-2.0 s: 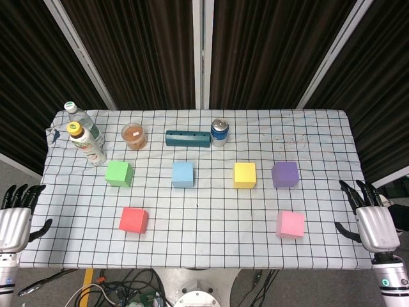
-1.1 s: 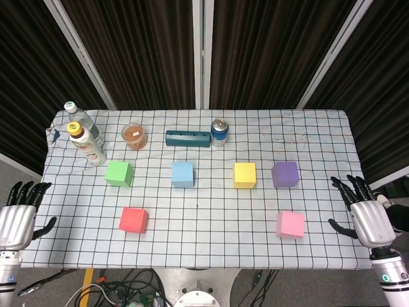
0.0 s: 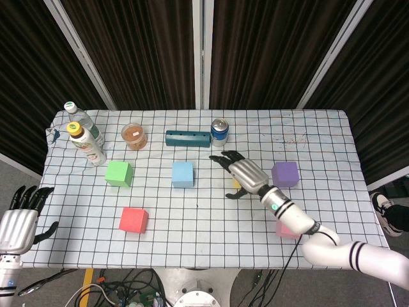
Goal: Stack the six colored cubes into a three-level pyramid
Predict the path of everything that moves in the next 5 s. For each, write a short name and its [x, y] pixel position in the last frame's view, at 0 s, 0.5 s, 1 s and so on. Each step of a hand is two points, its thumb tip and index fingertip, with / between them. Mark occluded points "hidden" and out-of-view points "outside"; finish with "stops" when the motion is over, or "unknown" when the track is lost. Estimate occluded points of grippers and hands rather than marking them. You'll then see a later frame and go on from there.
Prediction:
light blue cube: [183, 175] [183, 175] [183, 176] [192, 175] stops
yellow cube: [244, 175] [244, 175] [244, 175] [244, 175] [244, 175] [244, 175] [244, 175] [242, 176] [229, 174] [219, 175] [216, 175]
left robot hand: [58, 222]/[54, 188] [54, 223]/[50, 189] [50, 224]/[45, 191] [52, 223]/[48, 190] [52, 224]/[47, 191] [53, 223]/[49, 190] [58, 222]/[54, 188] [58, 223]/[53, 189] [57, 223]/[52, 189] [55, 224]/[50, 190] [53, 224]/[49, 191]
right robot hand: [226, 195]/[210, 157] [196, 187]/[180, 152] [183, 186]/[171, 153] [192, 187]/[181, 153] [198, 188]/[186, 155] [219, 184]/[207, 149] [246, 188]/[237, 149] [242, 186]/[233, 149] [229, 184]/[220, 147] [219, 185]/[209, 148] [215, 184]/[206, 148]

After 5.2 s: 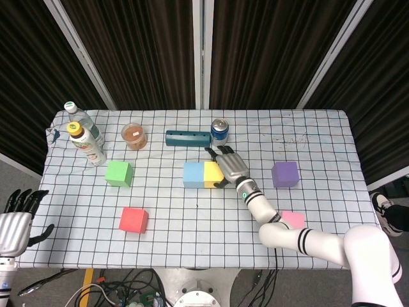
green cube: [119, 174] [119, 174] [119, 174] [119, 174] [119, 174] [119, 174] [119, 174] [119, 174] [128, 172] [147, 170] [160, 173]
left robot hand: [53, 224]/[49, 191] [53, 224]/[49, 191] [53, 225]/[49, 191] [53, 225]/[48, 191] [62, 215]/[59, 182] [88, 193]/[94, 162] [107, 181]/[118, 155] [111, 184]/[122, 160] [121, 181]/[131, 158] [141, 180]/[148, 155] [154, 182]/[162, 158]
right robot hand: [214, 184]/[205, 148] [213, 185]/[204, 150] [212, 186]/[203, 150] [216, 187]/[207, 151] [244, 185]/[237, 145] [282, 185]/[280, 141] [296, 188]/[298, 143] [297, 189]/[298, 144] [299, 190]/[301, 145] [303, 191]/[306, 146] [308, 192]/[312, 147]

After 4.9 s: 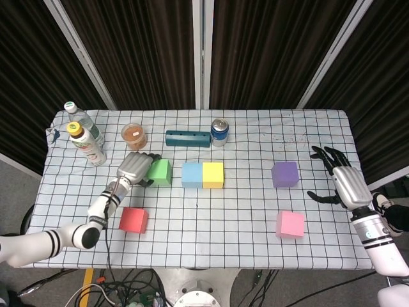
green cube: [159, 172] [163, 174] [165, 175] [168, 175] [171, 175] [172, 175] stops
left robot hand: [153, 181]/[160, 157] [158, 183]/[167, 160] [160, 183]/[169, 160] [164, 183]/[172, 160] [167, 183]/[176, 160] [169, 183]/[177, 160] [170, 184]/[179, 161] [172, 184]/[181, 160] [171, 186]/[182, 158] [161, 184]/[171, 151] [117, 179]/[120, 145]
right robot hand: [307, 192]/[312, 146] [309, 192]/[314, 147] [311, 192]/[317, 146] [314, 191]/[320, 146] [316, 191]/[323, 146] [317, 190]/[325, 145] [317, 190]/[325, 145] [318, 190]/[326, 145] [317, 191]/[325, 146] [315, 194]/[321, 149] [304, 203]/[306, 159]

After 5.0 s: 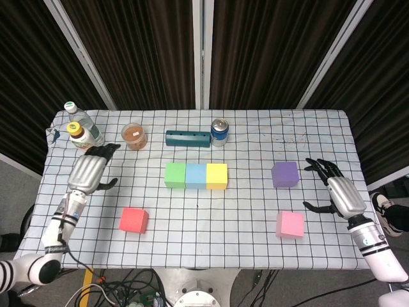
red cube: [134, 220] [134, 220] [134, 220] [135, 218] [142, 199] [153, 169] [174, 164] [178, 167] stops
left robot hand: [117, 179]/[120, 145] [113, 220]/[123, 186] [120, 233]/[133, 200] [127, 232]/[138, 204] [137, 211]/[145, 185] [148, 182]/[156, 154] [169, 175]/[178, 148] [173, 177]/[182, 150] [176, 179]/[188, 149] stops
right robot hand: [304, 203]/[306, 159] [304, 205]/[306, 160] [304, 204]/[307, 160] [305, 205]/[308, 161] [308, 205]/[312, 160] [313, 205]/[318, 159] [315, 206]/[321, 161] [315, 207]/[321, 161] [317, 206]/[324, 161] stops

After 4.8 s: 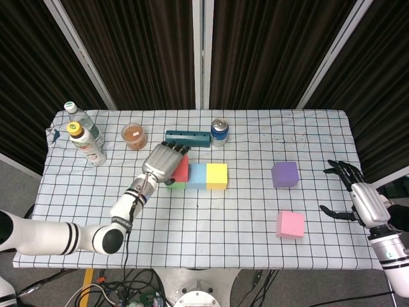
red cube: [177, 169] [177, 169] [180, 168] [183, 168] stops
left robot hand: [174, 180]/[190, 148] [173, 182]/[187, 152] [176, 178]/[190, 151] [180, 178]/[193, 152] [180, 178]/[194, 151] [181, 180]/[195, 153] [181, 180]/[196, 153] [179, 181]/[194, 149] [160, 183]/[171, 147] [121, 188]/[125, 151] [102, 194]/[100, 155]
right robot hand: [320, 206]/[328, 161] [319, 206]/[327, 161] [320, 205]/[329, 160] [322, 205]/[331, 160] [322, 205]/[331, 160] [321, 205]/[330, 160] [322, 205]/[331, 160] [324, 205]/[332, 160] [319, 200]/[324, 157] [305, 189]/[305, 149] [293, 185]/[291, 148]

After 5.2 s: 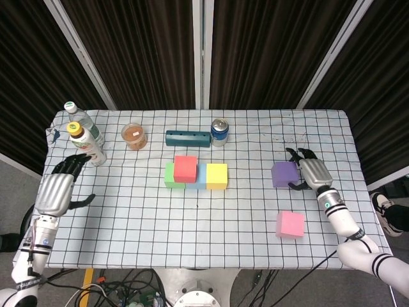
purple cube: [285, 175] [269, 173] [241, 169] [218, 167] [212, 167] [210, 168] stops
left robot hand: [95, 195]/[91, 157] [85, 196]/[79, 160] [86, 200]/[82, 163] [86, 202]/[82, 166] [86, 204]/[82, 167] [86, 205]/[82, 168] [85, 206]/[81, 169] stops
right robot hand: [289, 184]/[286, 148] [275, 183]/[272, 145] [246, 179]/[240, 139] [222, 176]/[215, 138] [215, 176]/[209, 138] [213, 177]/[208, 138] [212, 178]/[206, 140] [212, 178]/[206, 139] [211, 178]/[206, 140] [211, 179]/[206, 141] [212, 181]/[206, 141]

